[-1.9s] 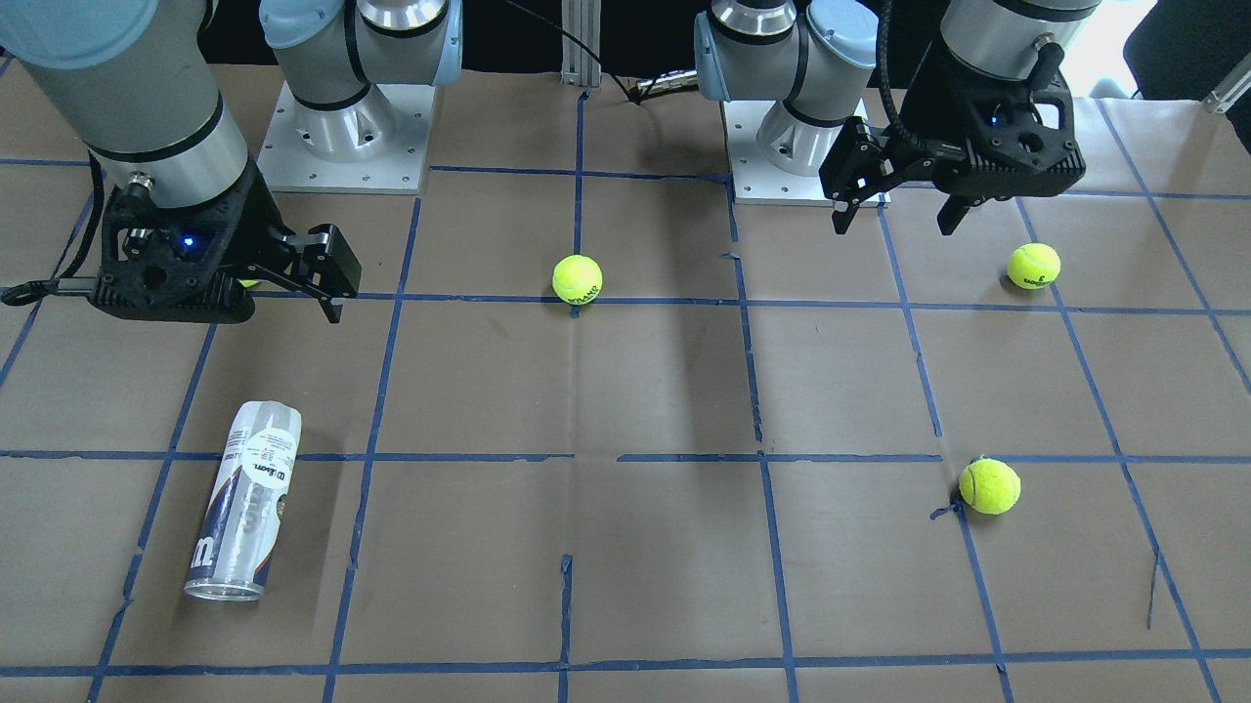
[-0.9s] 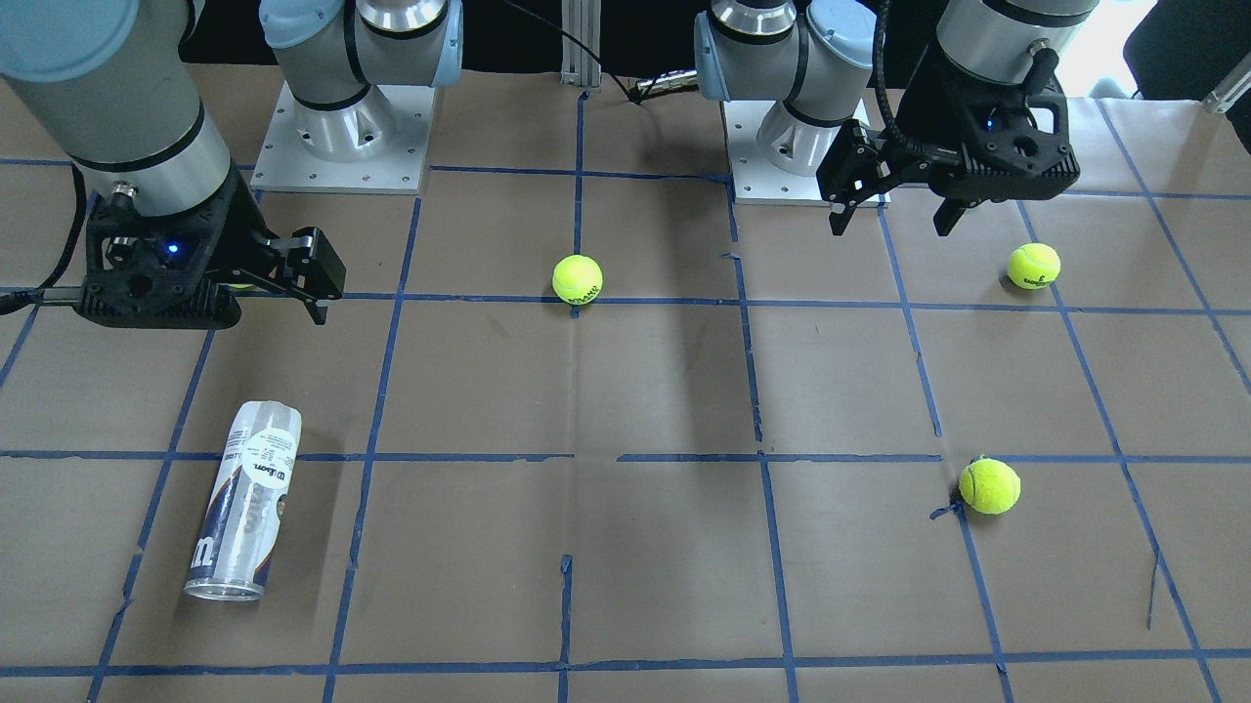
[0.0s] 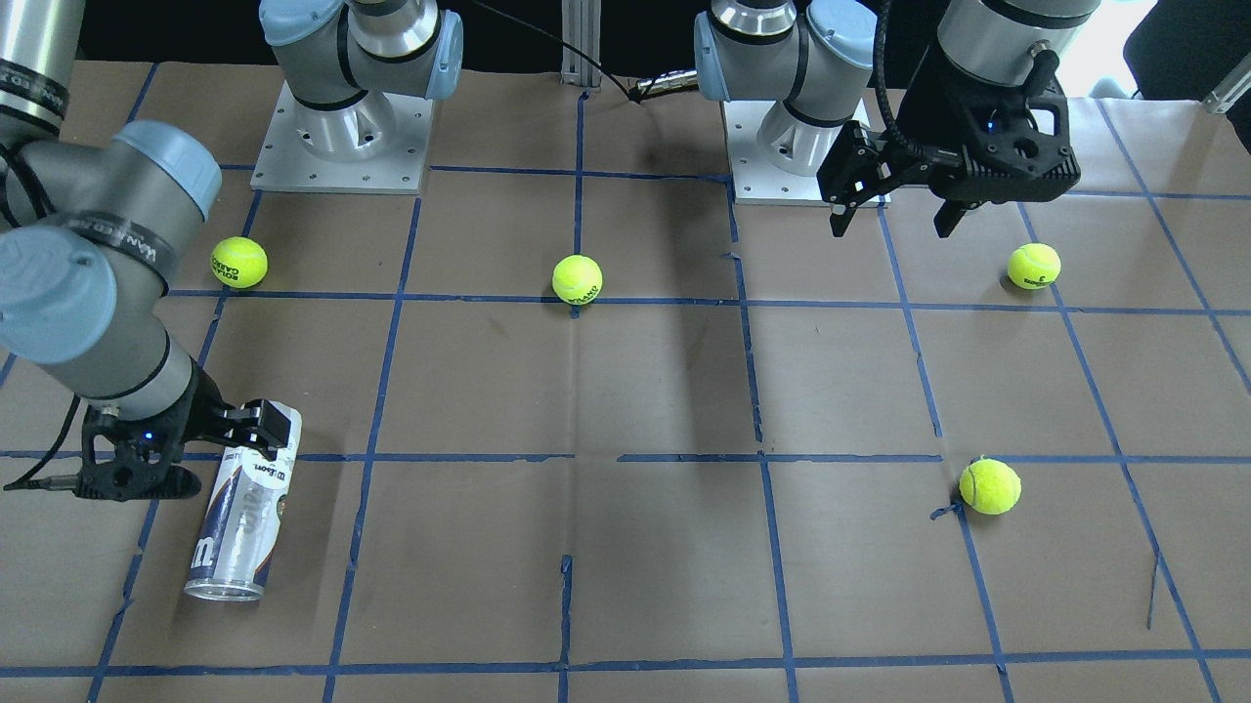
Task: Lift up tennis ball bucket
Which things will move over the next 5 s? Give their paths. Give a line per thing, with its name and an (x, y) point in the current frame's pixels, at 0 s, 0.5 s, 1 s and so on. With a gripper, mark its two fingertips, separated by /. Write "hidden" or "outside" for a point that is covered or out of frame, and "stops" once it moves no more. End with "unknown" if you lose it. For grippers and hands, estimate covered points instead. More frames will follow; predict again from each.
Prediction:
clear tennis ball can: (244, 500) (244, 500) (268, 505) (313, 513) (358, 522) (485, 518) (542, 527) (560, 544) (571, 568) (580, 586) (579, 574)
robot's left gripper: (934, 231)/(839, 230) (936, 230)/(840, 230) (936, 230)/(840, 229) (936, 230)/(840, 229) (936, 230)/(840, 230) (937, 230)/(841, 230) (938, 230)/(842, 230) (938, 230)/(842, 230) (940, 231)/(846, 231) (940, 290)/(854, 289) (888, 491)/(816, 496)
robot's right gripper: (275, 464)/(189, 466) (284, 503)/(203, 504) (289, 508)/(214, 509) (277, 510)/(228, 514) (350, 517)/(302, 538) (513, 506)/(482, 549) (571, 503)/(565, 550) (571, 519)/(575, 568) (572, 507)/(577, 581) (550, 496)/(543, 577) (475, 456)/(408, 534)

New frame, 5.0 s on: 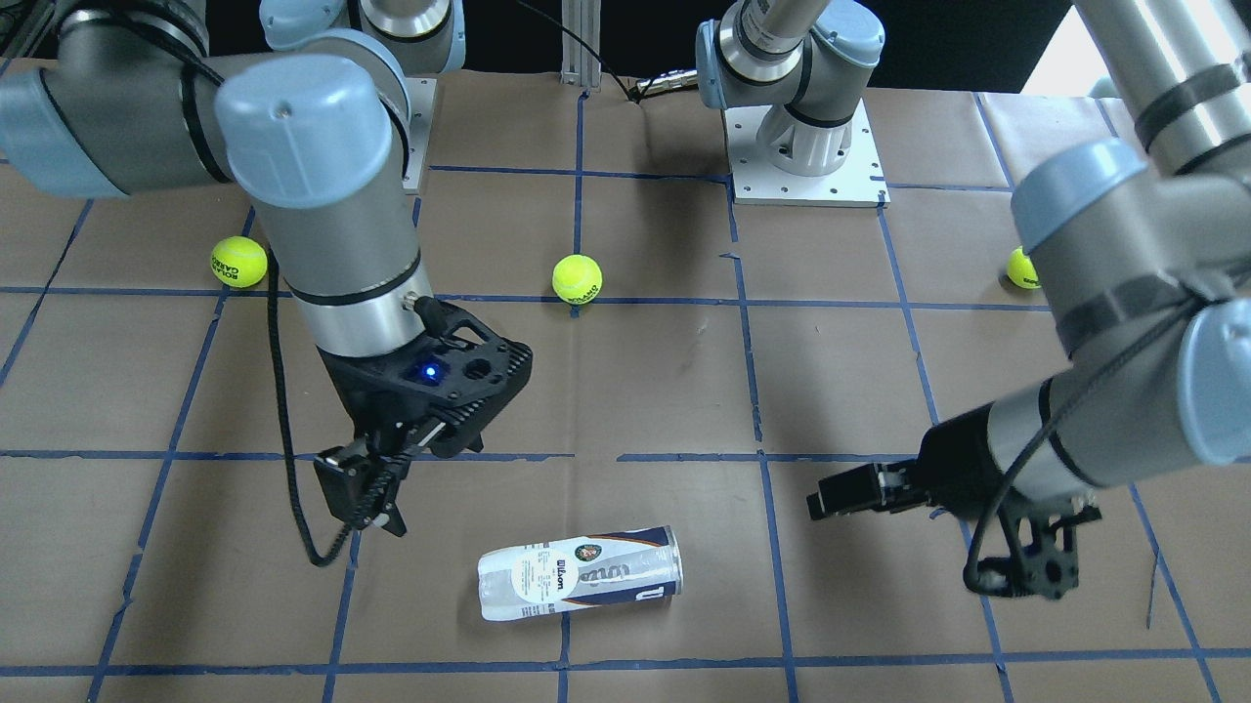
clear tennis ball can: (579, 574) (577, 571) (575, 568) (567, 566) (556, 566) (556, 559) (565, 547) (609, 545) (682, 552) (687, 544) (692, 535)
robot's left gripper: (886, 494)/(815, 500) (777, 569)/(721, 572) (682, 564)/(628, 561) (671, 559)/(618, 556) (652, 551)/(608, 549) (609, 535)/(602, 535) (594, 507)/(590, 507) (597, 505)/(592, 505) (657, 506)/(652, 505) (666, 485)/(661, 484) (670, 489)/(658, 485)
robot's right gripper: (474, 454)/(405, 531) (376, 338)/(272, 379) (332, 278)/(230, 297) (334, 278)/(235, 285) (334, 283)/(236, 283) stops

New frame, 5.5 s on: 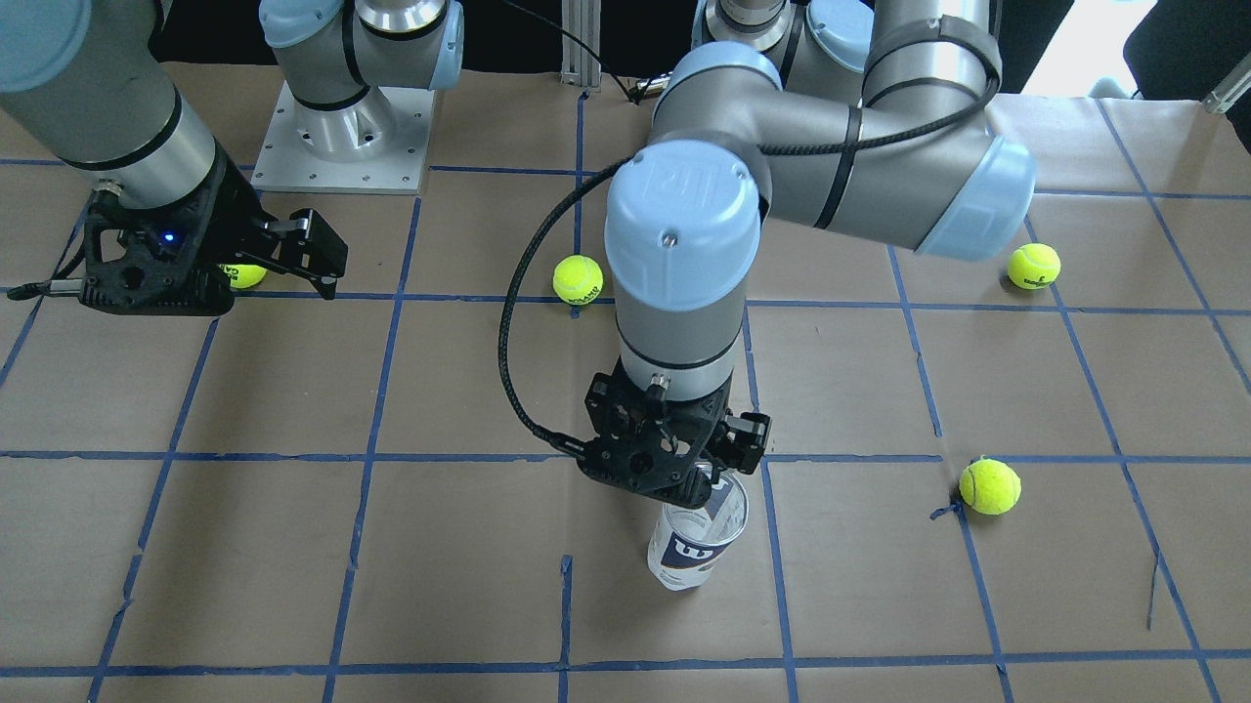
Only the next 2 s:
robot's left gripper: (711, 473)/(646, 455) (879, 355)/(768, 344) (922, 281)/(819, 279) (903, 270)/(805, 266) (901, 264)/(803, 260)

